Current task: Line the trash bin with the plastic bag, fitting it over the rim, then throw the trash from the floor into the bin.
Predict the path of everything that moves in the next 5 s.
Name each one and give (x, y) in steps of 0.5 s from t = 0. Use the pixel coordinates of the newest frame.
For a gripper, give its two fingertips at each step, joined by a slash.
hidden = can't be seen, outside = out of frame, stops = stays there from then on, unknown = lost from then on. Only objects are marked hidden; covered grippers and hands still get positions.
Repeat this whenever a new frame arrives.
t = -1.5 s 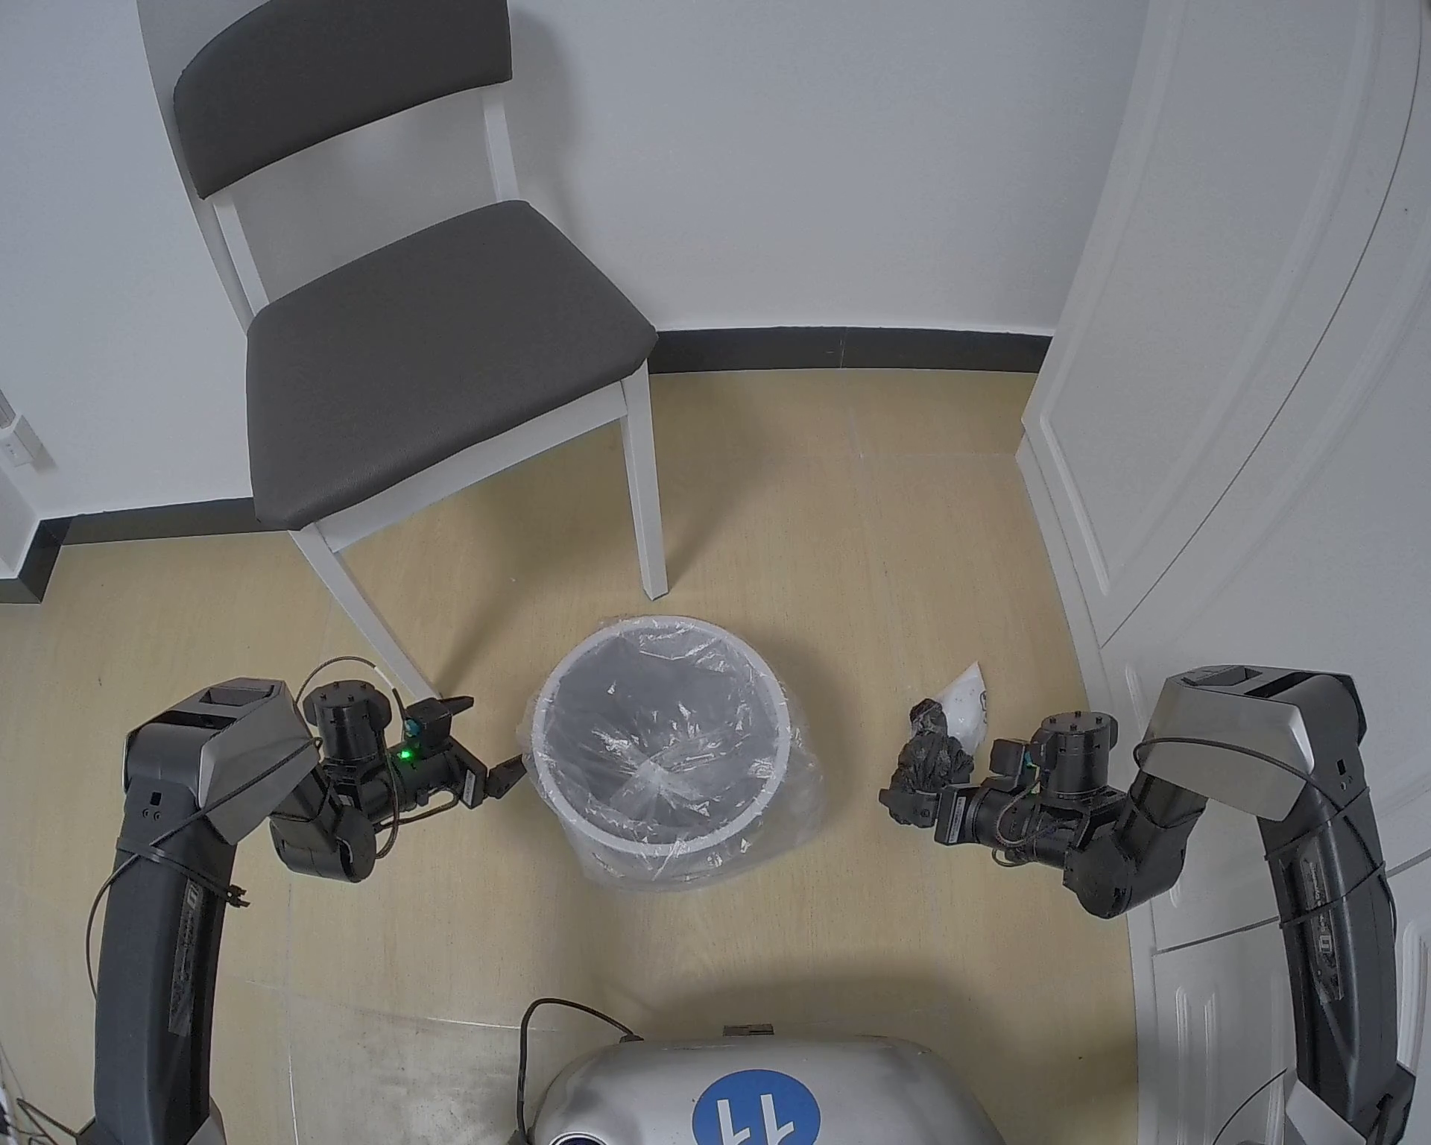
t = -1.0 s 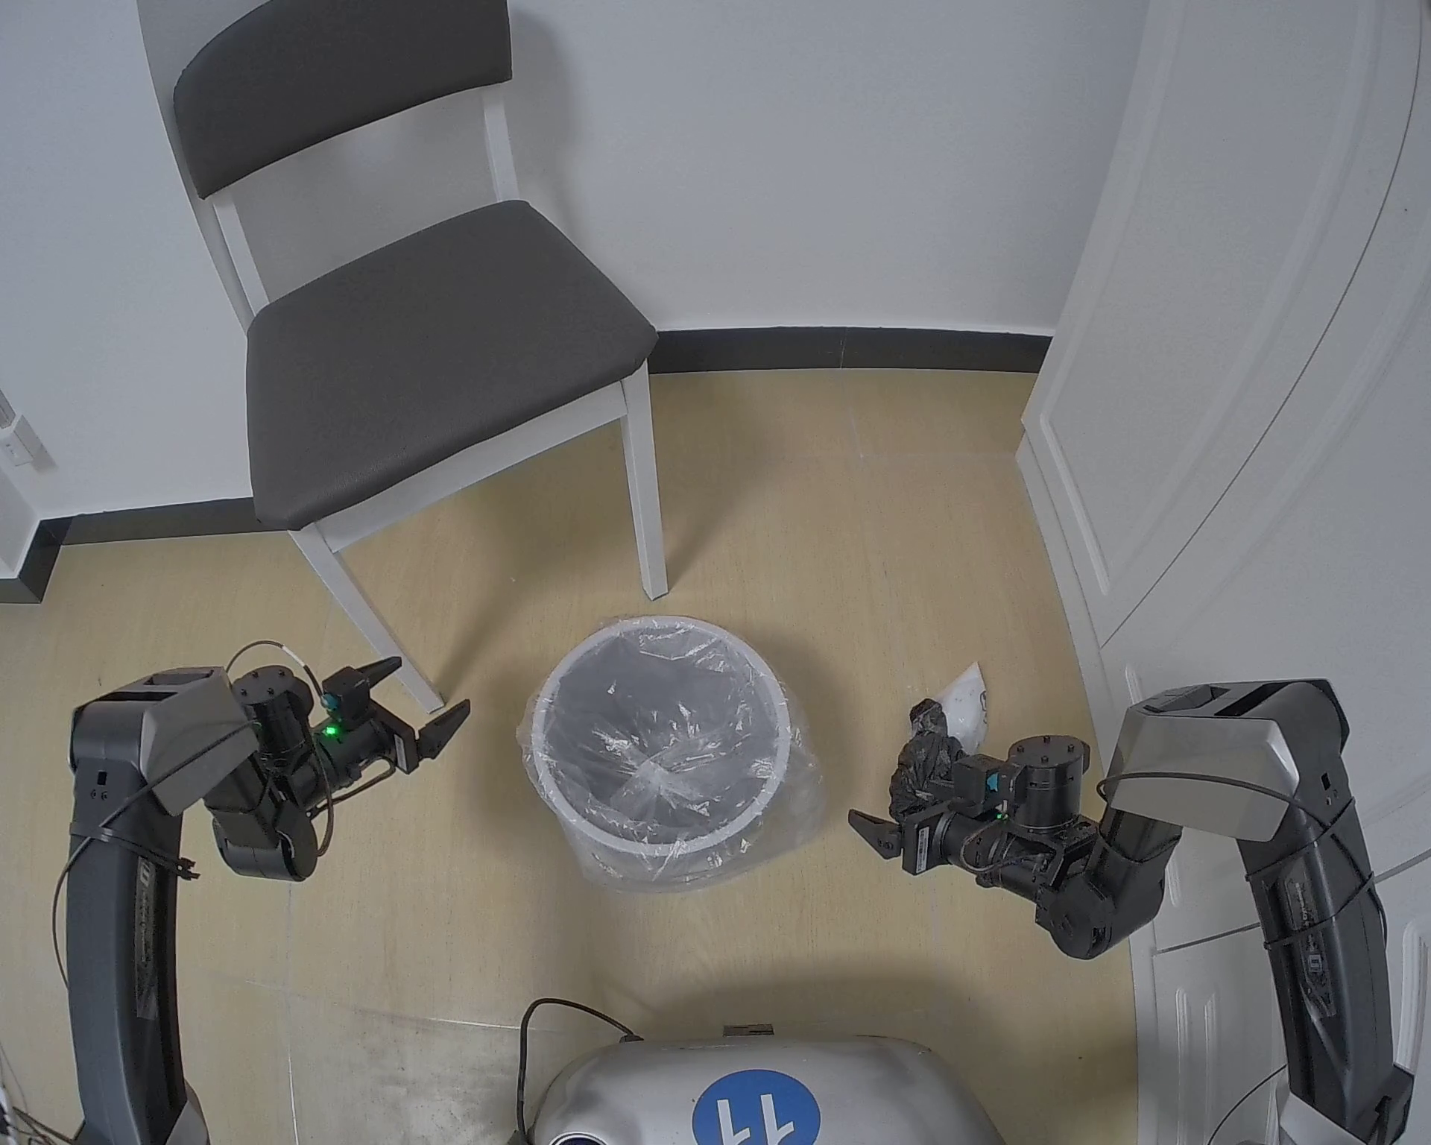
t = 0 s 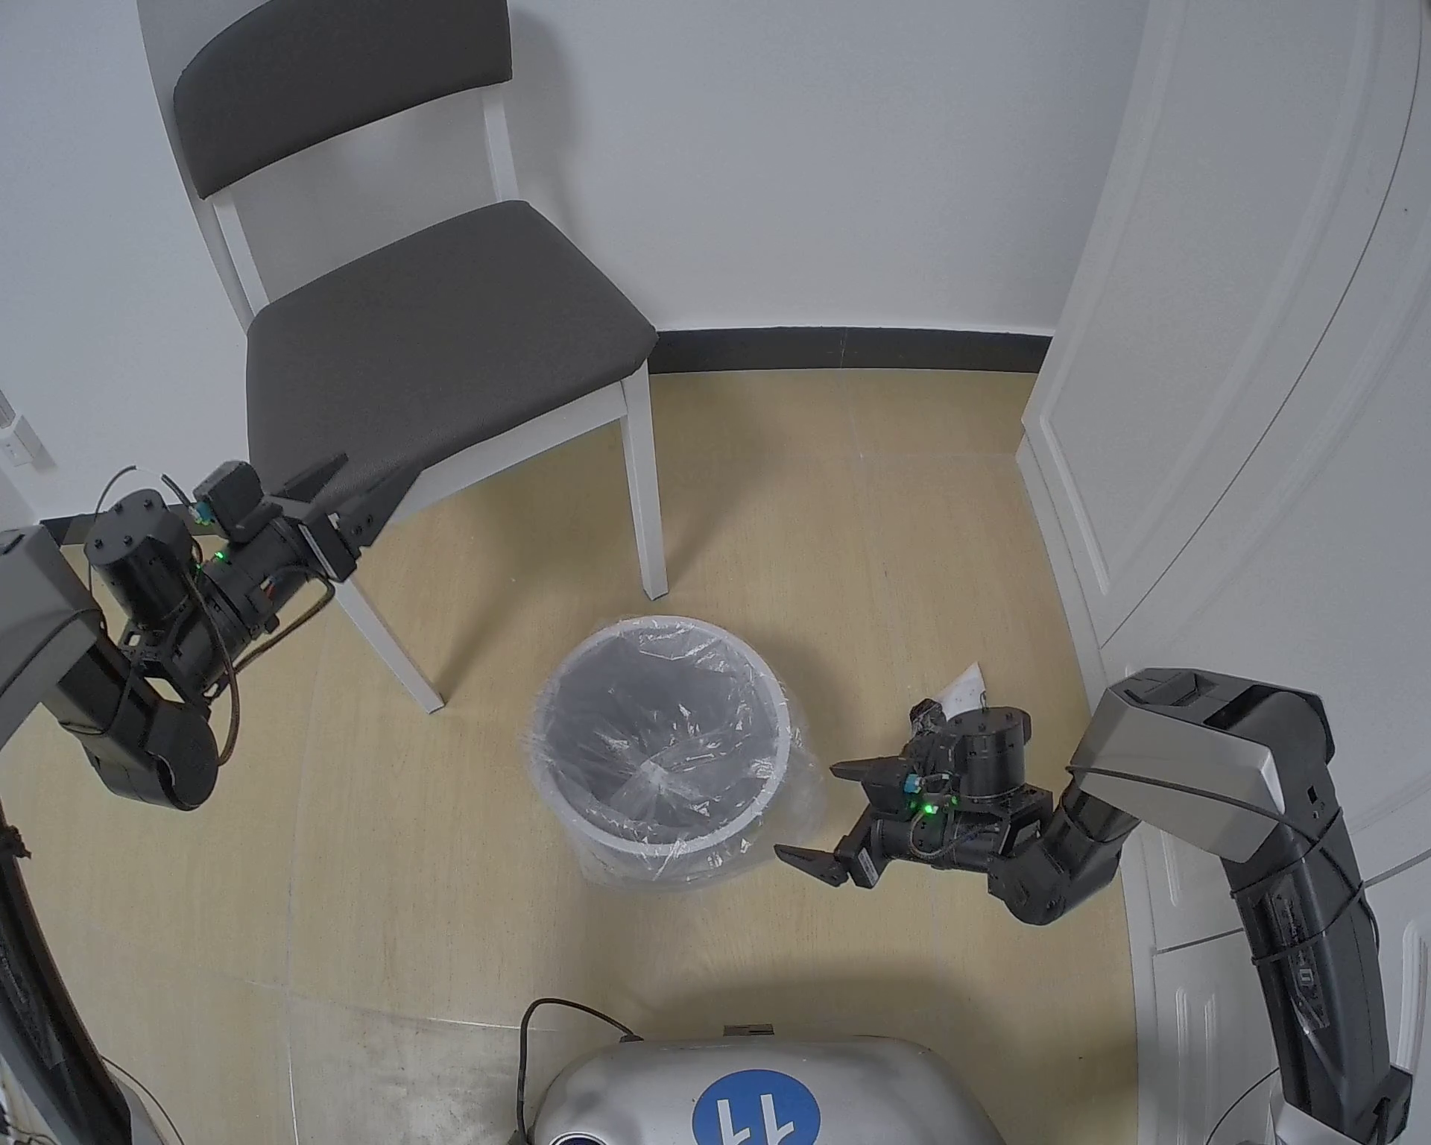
robot's left gripper: (340, 456)/(412, 460) (297, 403)/(368, 398) (304, 414)/(375, 411) (310, 419)/(381, 416) stops
robot's right gripper: (783, 846)/(835, 771) (760, 830)/(793, 769) (797, 802)/(800, 798) (772, 774)/(774, 769) (761, 771)/(764, 767) (758, 780)/(770, 760) (769, 823)/(810, 751) (793, 793)/(839, 727) (772, 783)/(823, 723) (770, 791)/(824, 735) (787, 815)/(841, 755)

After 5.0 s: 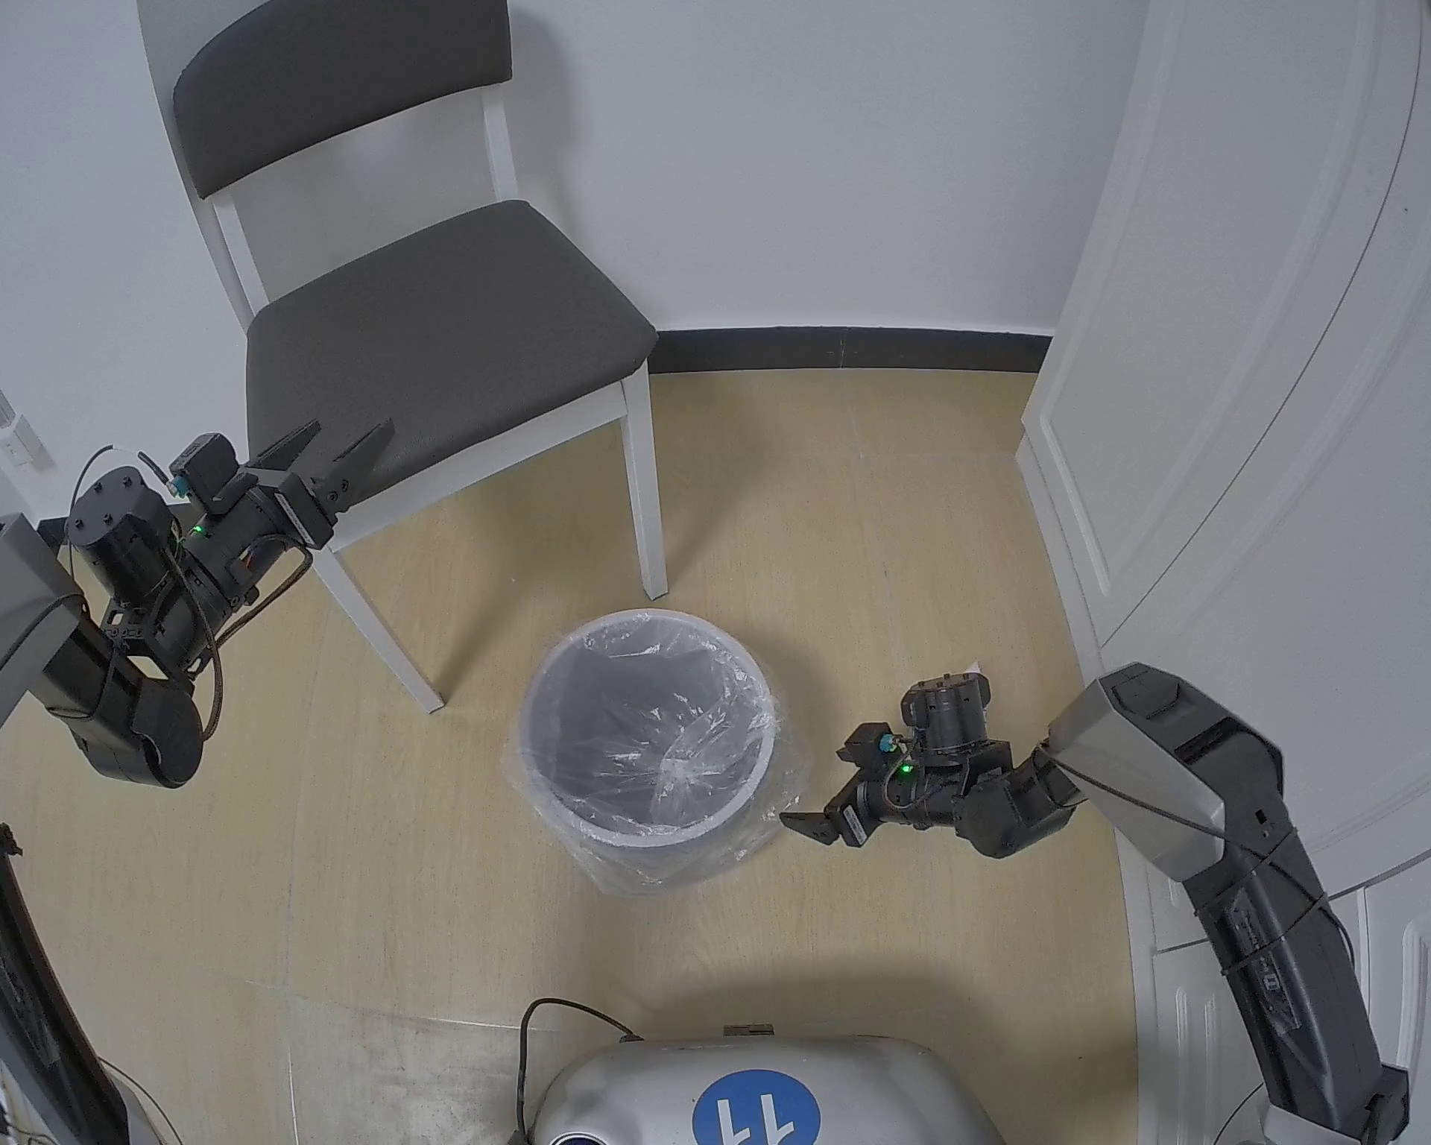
white round trash bin: (648, 733) (648, 733) (648, 733) (648, 733) (648, 733) (648, 733) (648, 733) (645, 731) (632, 728) (617, 728) (637, 729)
robot's left gripper: (313, 427)/(385, 427) (314, 431)/(386, 432) (313, 430)/(385, 431) (310, 426)/(382, 426) (311, 428)/(384, 429) (321, 429)/(397, 433) (324, 477)/(414, 481) (333, 417)/(459, 410) (303, 408)/(431, 402) (267, 370)/(400, 383) (286, 395)/(418, 414)
robot's right gripper: (787, 815)/(841, 755) (830, 748)/(898, 693) (788, 764)/(858, 714) (779, 786)/(848, 737) (796, 794)/(867, 743) (891, 758)/(978, 701) (1068, 656)/(1175, 617) (1212, 546)/(1316, 540) (1151, 584)/(1240, 597) (1094, 650)/(1183, 658) (1076, 669)/(1162, 679)

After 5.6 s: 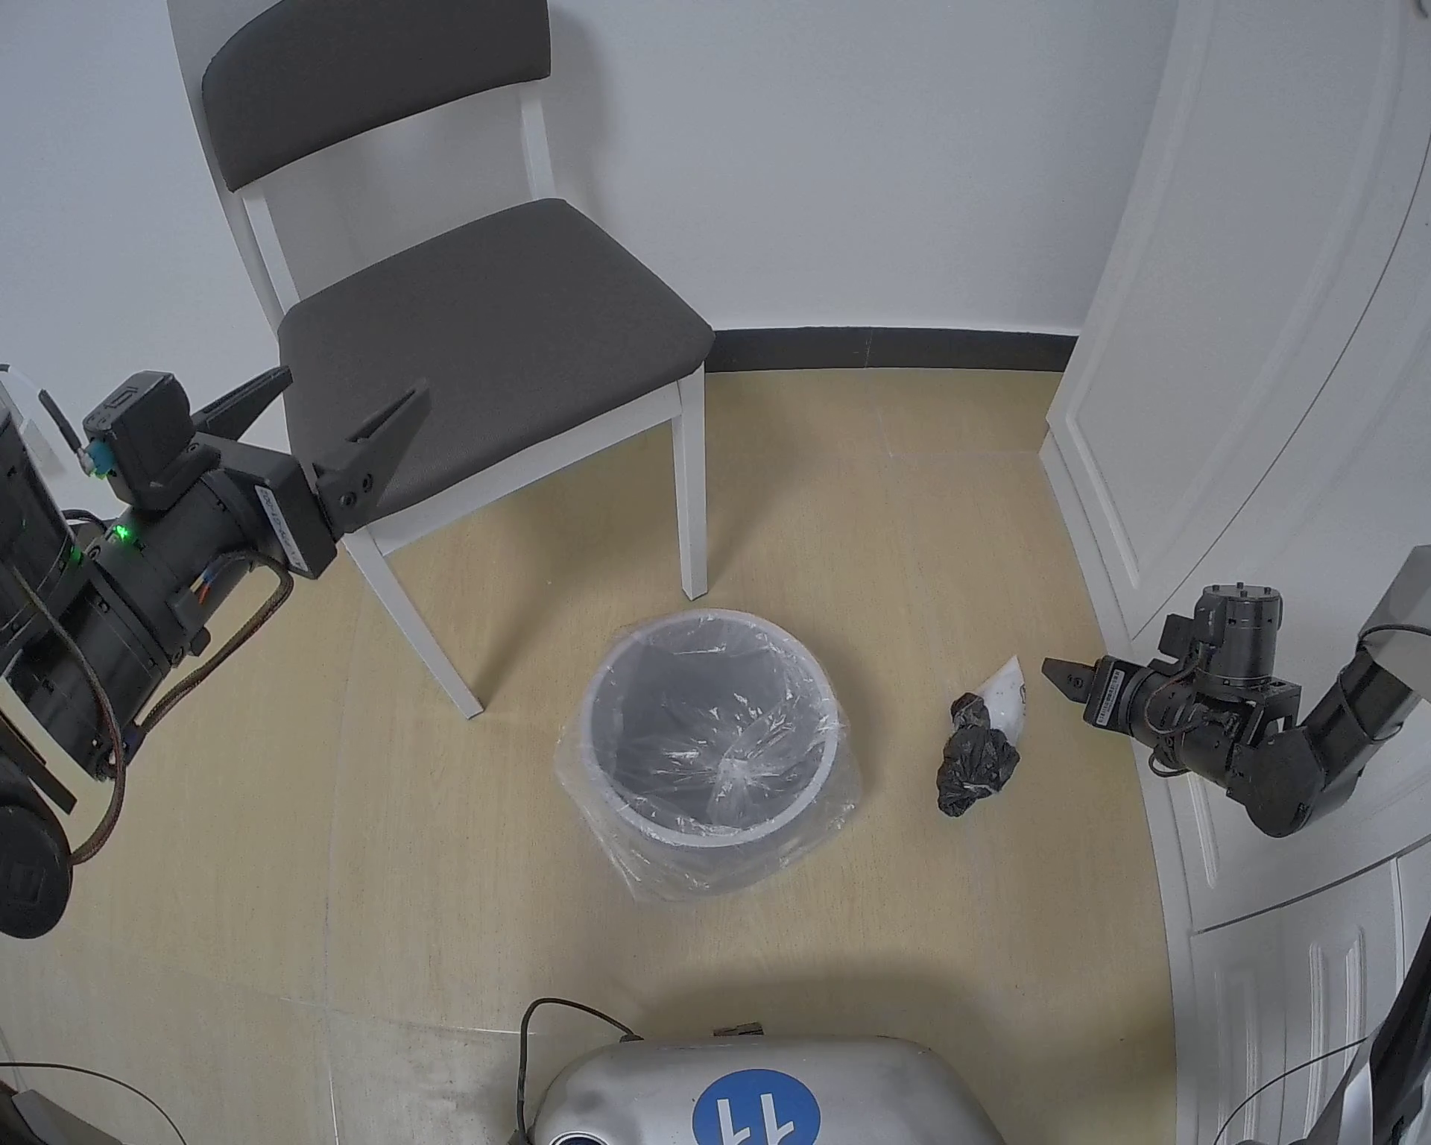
white round trash bin: (711, 733) (714, 755) (715, 772) stops
clear plastic bag: (709, 754) (710, 774) (711, 790) stops
crumpled black and white trash: (984, 740) (986, 759) (988, 774) (988, 776) (988, 774) (998, 777) (1011, 777) (1016, 757) (1026, 719) (1065, 653) (995, 582)
robot's left gripper: (289, 374)/(422, 392) (314, 349)/(446, 373) (331, 361)/(464, 389) (338, 356)/(475, 396) (354, 369)/(492, 416) (358, 371)/(497, 421) (376, 386)/(516, 441) (369, 387)/(509, 446) (362, 386)/(504, 451) (360, 384)/(503, 449) (351, 379)/(493, 443)
robot's right gripper: (1054, 664)/(1132, 685) (1031, 685)/(1100, 714) (1010, 709)/(1074, 746) (986, 706)/(1046, 748) (976, 747)/(1039, 786) (991, 782)/(1030, 803) (1010, 787)/(1014, 789) (1023, 772)/(1026, 773) (1024, 759)/(1028, 761) (1086, 668)/(1090, 668) (1082, 619)/(1086, 614)

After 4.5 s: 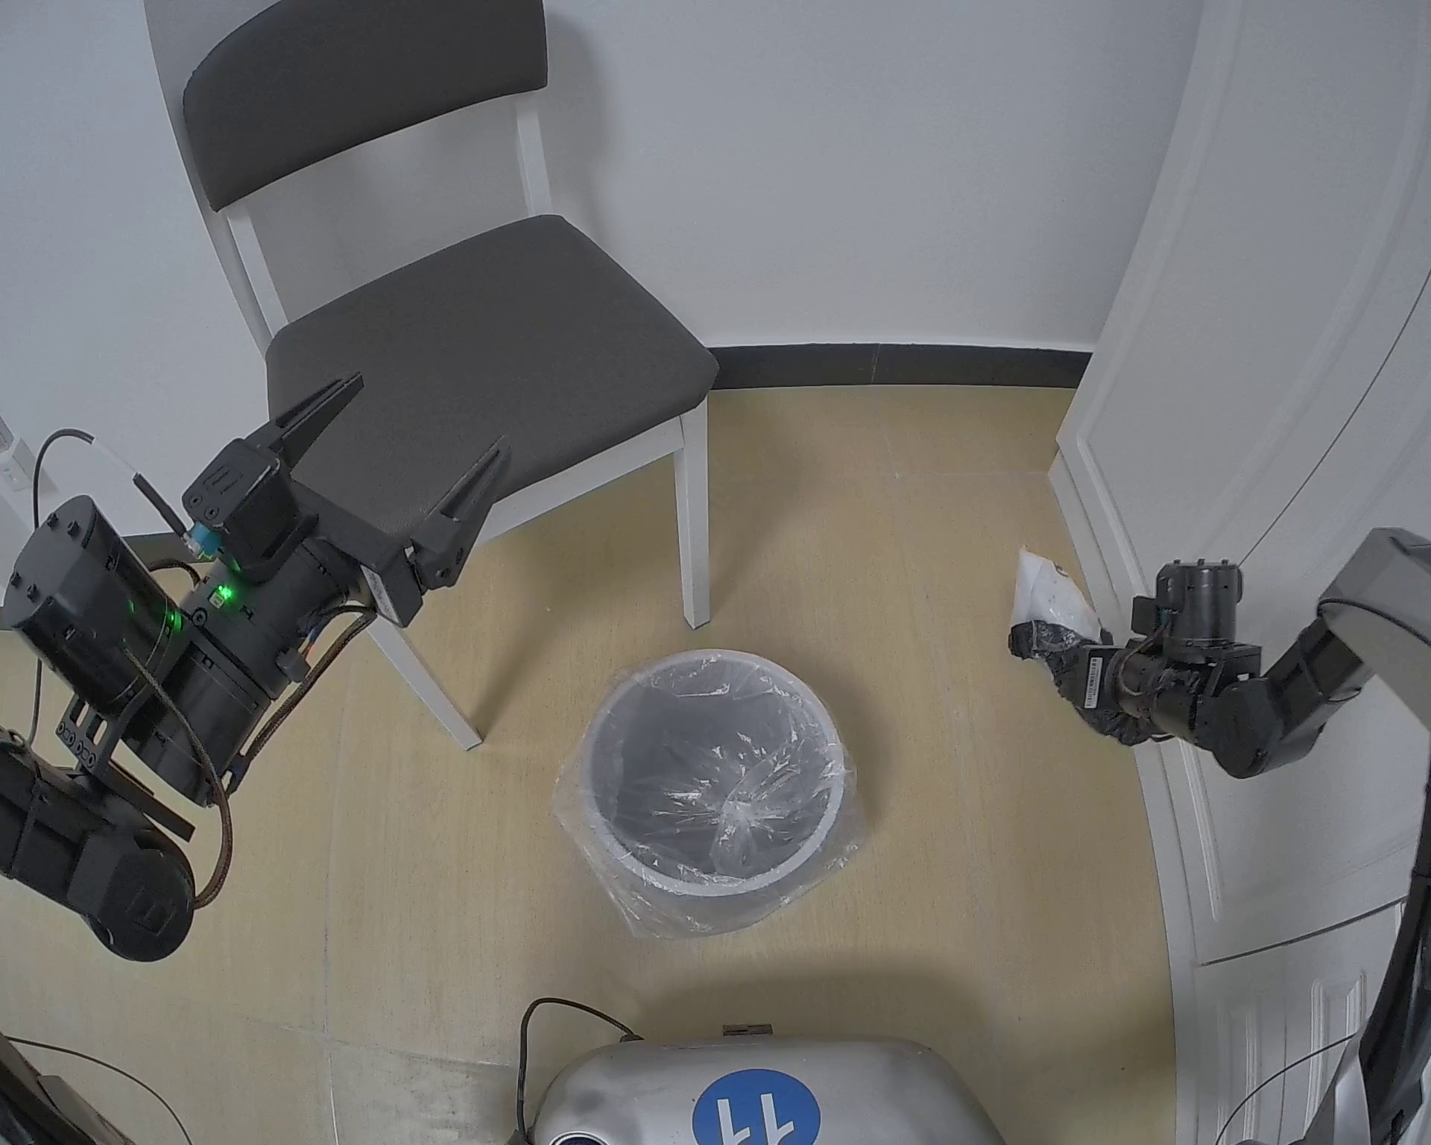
crumpled black and white trash: (1069, 646) (990, 578) (911, 509) (796, 499) (709, 566) (701, 626) (696, 676) (700, 702) (711, 725) (722, 747) (729, 760)
robot's left gripper: (360, 383)/(503, 449) (348, 379)/(490, 442) (279, 362)/(414, 413) (169, 323)/(297, 354) (142, 313)/(267, 338) stops
robot's right gripper: (1091, 662)/(1095, 662) (1079, 617)/(1083, 612) (1011, 541)/(1010, 534) (832, 468)/(828, 463) (736, 575)/(732, 571) (737, 621)/(733, 617) (722, 666)/(717, 663) (728, 692)/(724, 689) (736, 715)/(732, 712) (742, 723)/(725, 711) (772, 747)/(690, 688)

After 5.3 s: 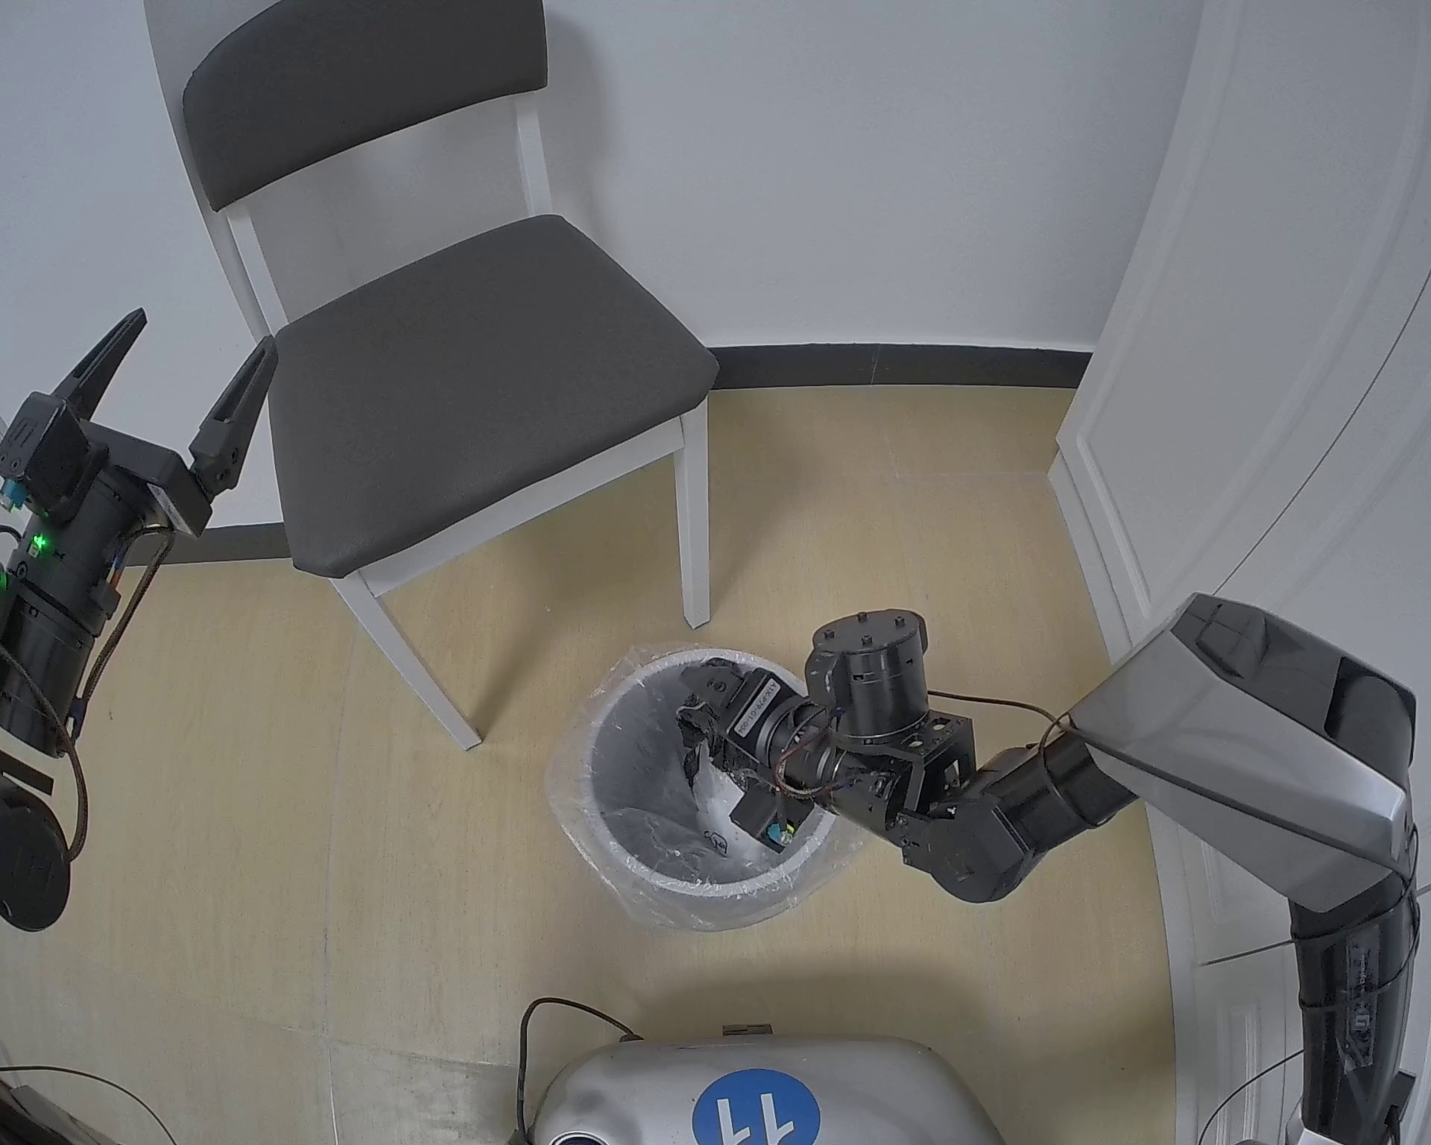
robot's left gripper: (142, 320)/(268, 348) (158, 324)/(285, 356) (185, 324)/(316, 362) (247, 310)/(375, 327) (255, 425)/(377, 413) (139, 441)/(257, 412) (7, 496)/(107, 481) outside outside outside outside/(7, 884)
robot's right gripper: (770, 738)/(689, 677) (741, 641)/(726, 509) (783, 482)/(900, 382) (1088, 408)/(1203, 425) (1203, 432)/(1304, 472) (1377, 479)/outside outside outside outside outside outside

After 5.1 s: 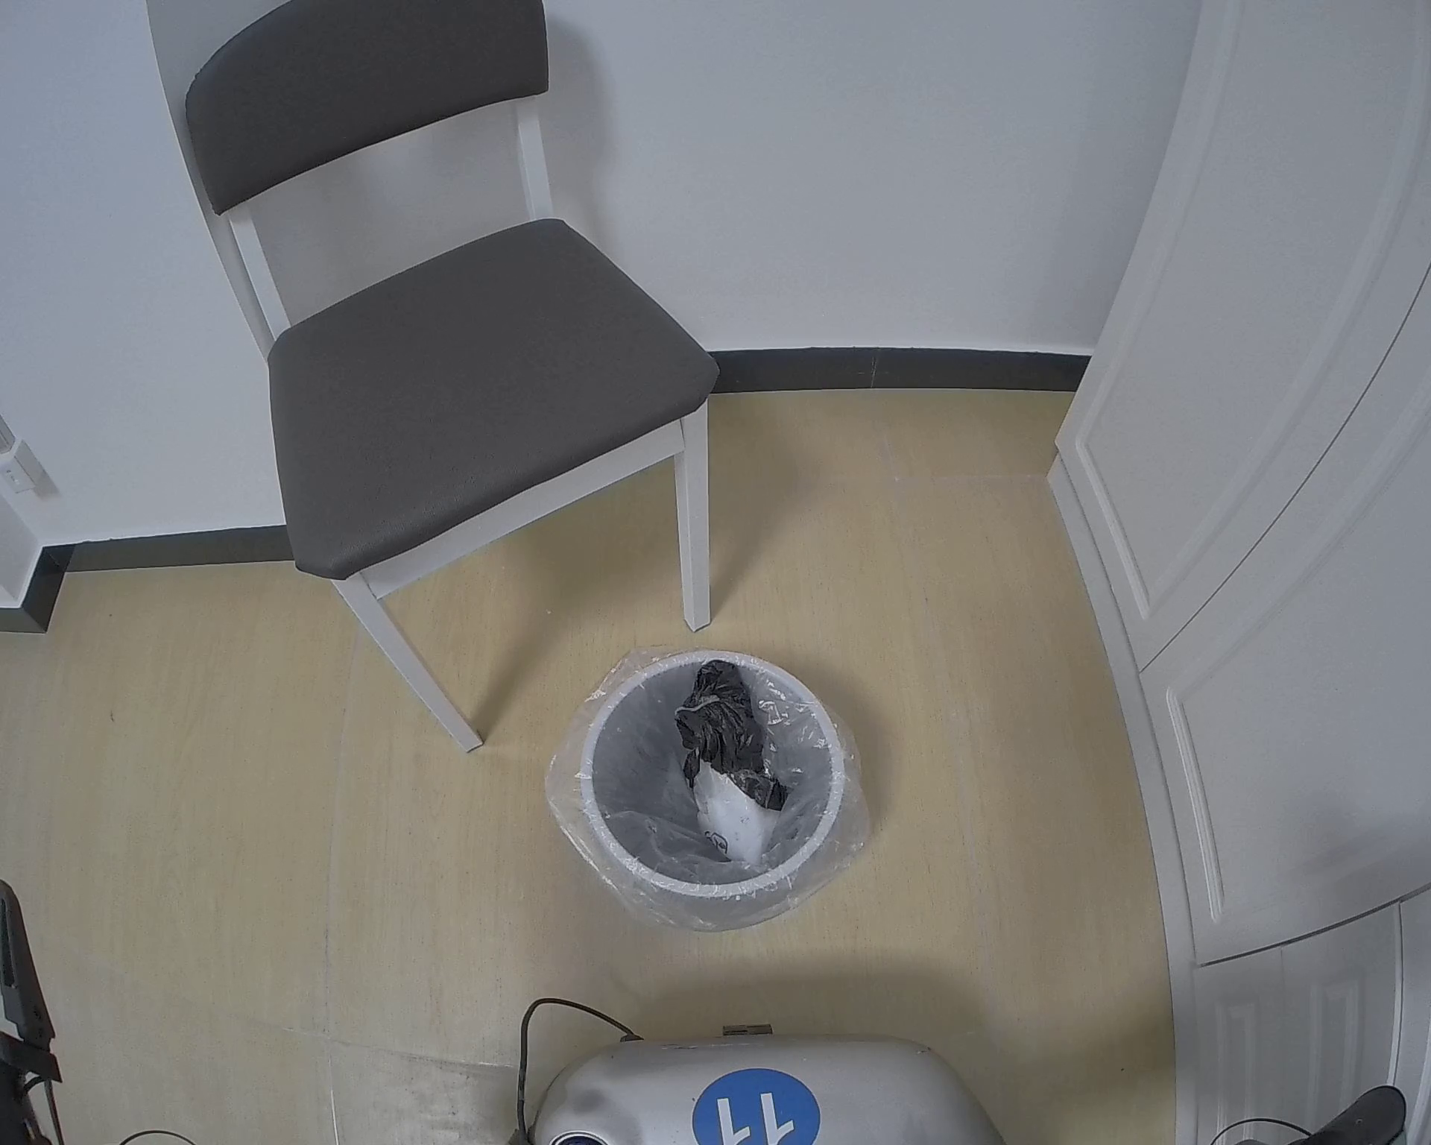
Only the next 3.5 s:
robot's left gripper: outside/(8, 886) outside/(1, 883) outside/(14, 903) outside/(49, 943) (26, 940)/(123, 974) (48, 951)/(142, 991) stops
robot's right gripper: outside (1403, 907)/outside (1359, 947)/outside (1351, 956)/(1415, 910) (1347, 964)/(1403, 915) (1367, 938)/(1426, 909) (1360, 945)/(1420, 910) (1336, 971)/(1414, 913)

